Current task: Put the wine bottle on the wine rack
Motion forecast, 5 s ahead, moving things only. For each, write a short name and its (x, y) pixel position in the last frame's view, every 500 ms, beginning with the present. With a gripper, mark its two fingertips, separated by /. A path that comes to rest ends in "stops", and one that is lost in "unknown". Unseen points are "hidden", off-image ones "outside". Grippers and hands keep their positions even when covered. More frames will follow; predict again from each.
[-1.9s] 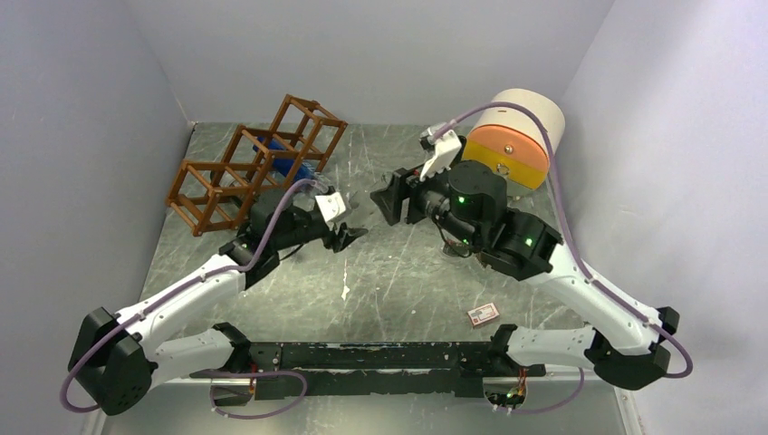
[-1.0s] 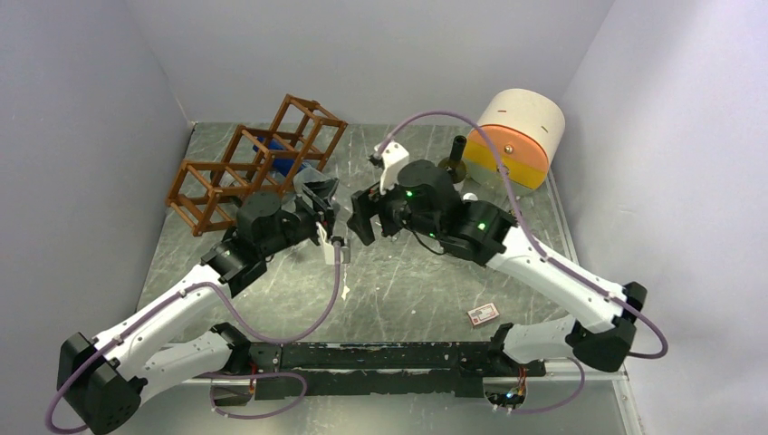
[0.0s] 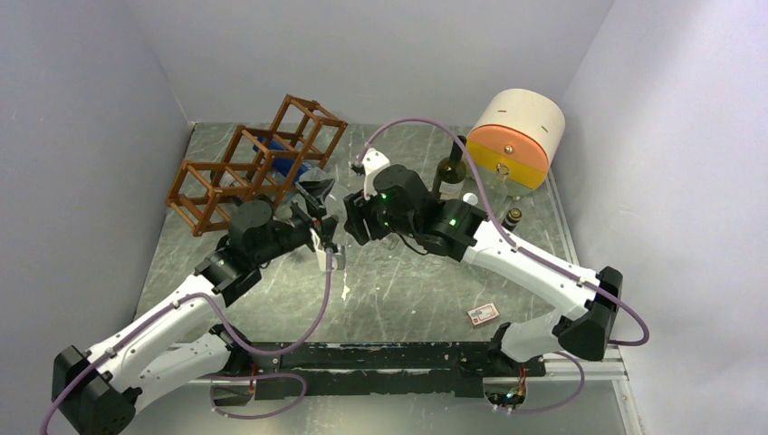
clear round glass bottle: (324, 197) (335, 197) (327, 198) (304, 200) (291, 188) (280, 178) (267, 167) (260, 161) stops
robot's left gripper: (335, 182)/(339, 215) (303, 152)/(335, 184) (282, 151)/(320, 161) (237, 165)/(278, 159) (234, 167)/(275, 160) (233, 171)/(274, 162) (237, 171)/(278, 163) stops
robot's right gripper: (348, 225)/(367, 212) (357, 220)/(378, 210) (342, 231)/(361, 221) (318, 230)/(336, 221) (303, 213)/(321, 205) (290, 196)/(306, 191) (275, 187)/(291, 182) (270, 183)/(288, 179) (272, 184)/(298, 178) (282, 182)/(307, 175) (296, 197)/(305, 193)

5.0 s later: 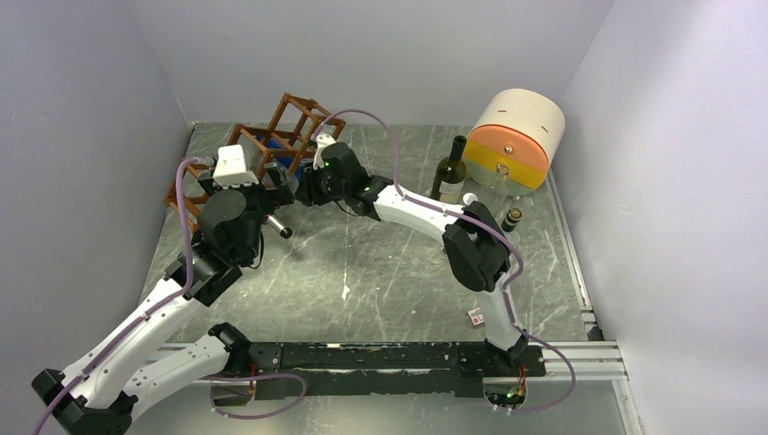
dark green wine bottle: (449, 180) (449, 180) (449, 180) (449, 180) (449, 180) (451, 179) (448, 177) (434, 174) (421, 174) (416, 177) (413, 182)
robot's left gripper: (240, 174)/(281, 168) (241, 174)/(282, 169) (250, 168)/(292, 169) (273, 168)/(312, 178) (278, 168)/(316, 180) (283, 168)/(321, 182) (296, 172)/(331, 189) stops
robot's right gripper: (295, 196)/(304, 193) (289, 195)/(307, 188) (346, 161)/(371, 158) (435, 143)/(466, 151) (447, 152)/(469, 156) (450, 149)/(451, 149) (443, 142)/(457, 142) (424, 148)/(449, 149) (408, 165)/(437, 162) (401, 182)/(428, 179) (397, 181)/(421, 177)

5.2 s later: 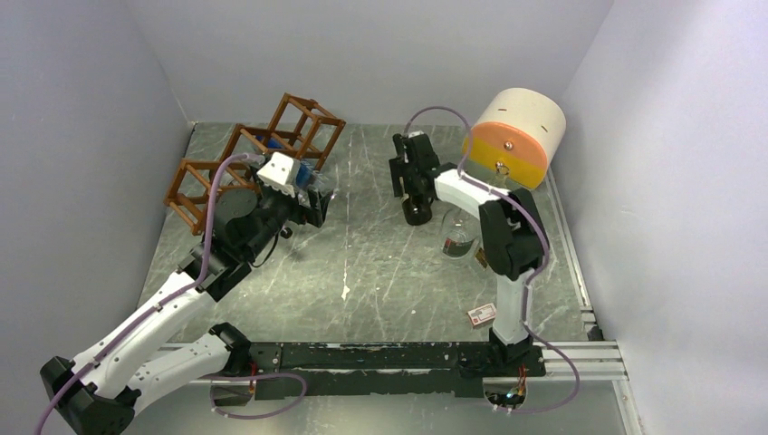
dark green wine bottle: (412, 185) (404, 159) (394, 157) (378, 171) (366, 180) (358, 178) (351, 177) (353, 168) (357, 156) stops
robot's left gripper: (296, 174)/(331, 190) (294, 163)/(331, 171) (340, 165)/(367, 173) (356, 174)/(380, 175) (364, 177)/(378, 179) (348, 184)/(369, 198) (338, 168)/(354, 198) (353, 142)/(352, 167) (376, 152)/(368, 166) stops
robot's right gripper: (398, 188)/(422, 184) (392, 168)/(417, 163) (382, 173)/(403, 163) (368, 189)/(383, 176) (359, 204)/(370, 187) (372, 197)/(392, 172) (379, 155)/(403, 131) (384, 176)/(408, 159) (382, 197)/(401, 184) (379, 207)/(391, 200) (379, 206)/(387, 202)

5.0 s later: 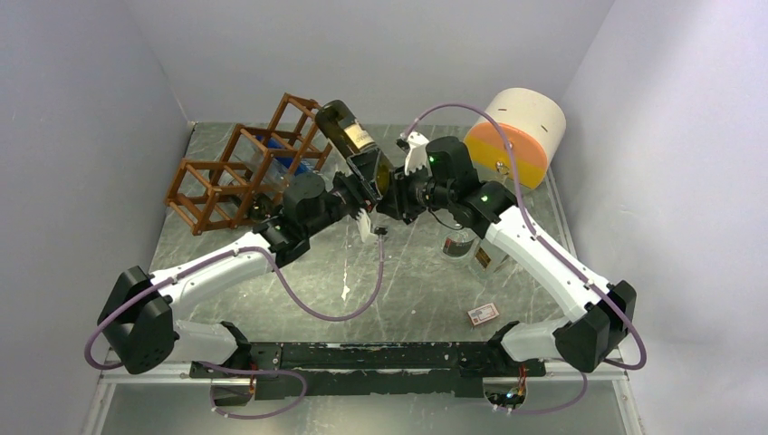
dark green wine bottle: (359, 154) (387, 141) (389, 151) (366, 171) (302, 222) (276, 241) (267, 234) (260, 240) (248, 234) (234, 221) (223, 211)
robot's left gripper: (380, 152)/(372, 168) (375, 143)/(374, 166) (349, 135)/(377, 171) (304, 143)/(345, 157) (255, 122)/(301, 130) (245, 128)/(292, 136) (238, 134)/(286, 141) (234, 139)/(282, 146) stops
robot's right gripper: (379, 206)/(387, 202) (393, 195)/(403, 192) (399, 198)/(409, 196) (381, 220)/(390, 216) (336, 262)/(343, 255) (307, 282)/(315, 275) (291, 275)/(299, 269) (286, 283)/(294, 276) (272, 276)/(280, 270) (253, 263)/(262, 258) (244, 253)/(253, 248)

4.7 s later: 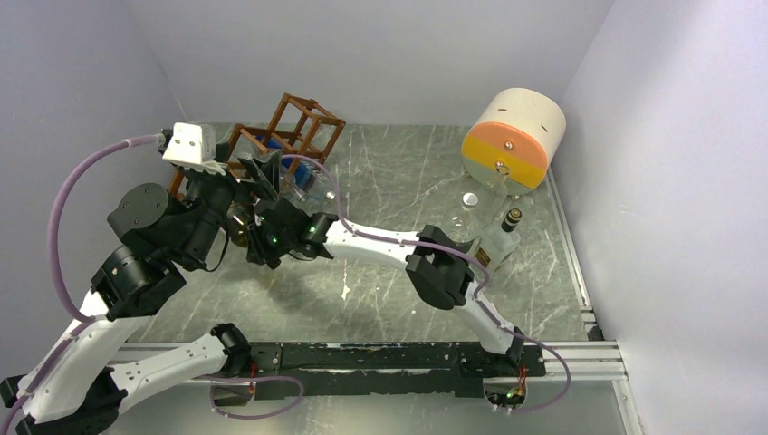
dark green wine bottle: (229, 216) (221, 208) hidden hidden hidden (217, 205) stops
robot's left gripper: (233, 142)/(281, 150) (234, 144)/(282, 151) (235, 144)/(283, 152) (235, 144)/(283, 152) (228, 144)/(276, 153) (235, 151)/(280, 163) (281, 174)/(321, 188) (294, 175)/(332, 189) (307, 173)/(344, 188) stops
robot's right gripper: (250, 258)/(259, 253) (238, 247)/(250, 241) (231, 234)/(247, 228) (228, 226)/(245, 220) (235, 223)/(256, 215) (284, 188)/(307, 180) (397, 155)/(431, 154) (486, 177)/(520, 188) (501, 211)/(523, 220) (512, 213)/(522, 217) (501, 213)/(513, 215)

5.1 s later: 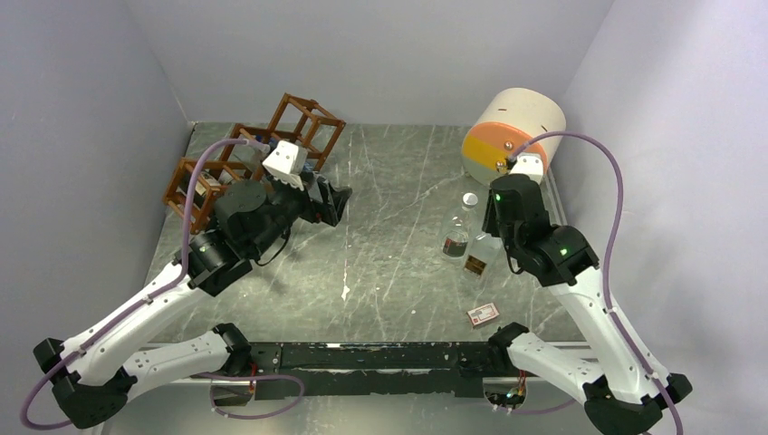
clear square bottle with black cap: (485, 250) (447, 251) (406, 238) (381, 231) (378, 230) (380, 222) (383, 206) (388, 210) stops
robot's left gripper: (315, 174)/(351, 189) (340, 210)/(367, 231) (366, 225)/(384, 253) (366, 227)/(385, 254) (371, 233)/(384, 259) (371, 223)/(382, 247) (355, 189)/(363, 215) (361, 183)/(362, 205) (358, 191)/(358, 211) stops
robot's right gripper: (492, 210)/(504, 211) (449, 210)/(460, 208) (402, 197)/(410, 194) (385, 193)/(392, 188) (385, 191)/(391, 185) (392, 194)/(410, 177) (399, 179)/(422, 158) (385, 208)/(404, 188) (379, 222)/(397, 202) (375, 229)/(388, 212) (375, 229)/(390, 211)

